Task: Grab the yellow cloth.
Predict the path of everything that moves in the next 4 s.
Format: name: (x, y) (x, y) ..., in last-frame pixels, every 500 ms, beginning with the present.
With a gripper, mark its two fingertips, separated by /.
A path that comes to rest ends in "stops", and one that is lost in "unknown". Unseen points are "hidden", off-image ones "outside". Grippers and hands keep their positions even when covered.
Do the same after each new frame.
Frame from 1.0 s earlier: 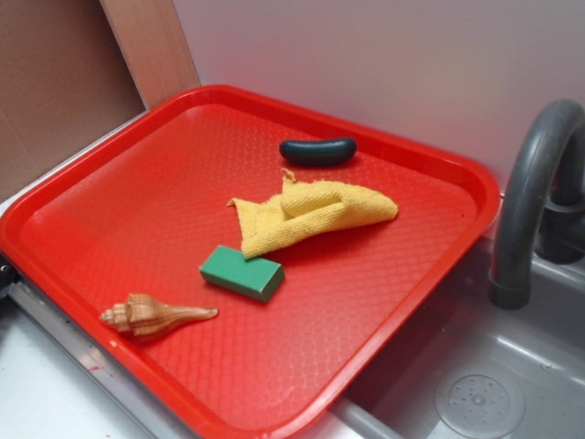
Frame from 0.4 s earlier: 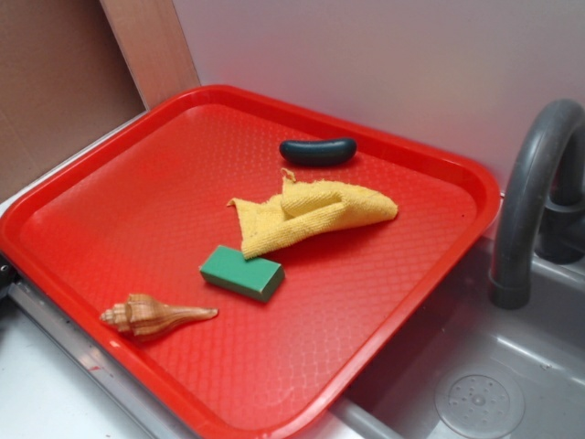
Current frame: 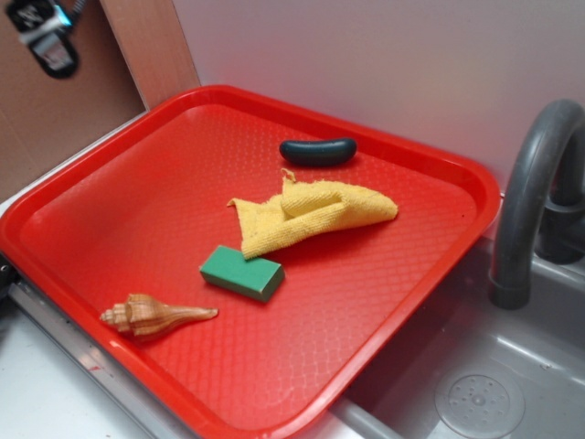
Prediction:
yellow cloth: (308, 212) (308, 212) (308, 212) (308, 212) (312, 215) (310, 212) (263, 170) (205, 118) (110, 55)
black robot gripper: (63, 71)/(52, 27) (149, 140)/(137, 90) (237, 203)/(223, 148) (285, 237)/(270, 176) (313, 253)/(297, 191) (310, 236)/(302, 206) (260, 177)/(253, 156) (198, 107)/(192, 89) (99, 20)/(94, 5)

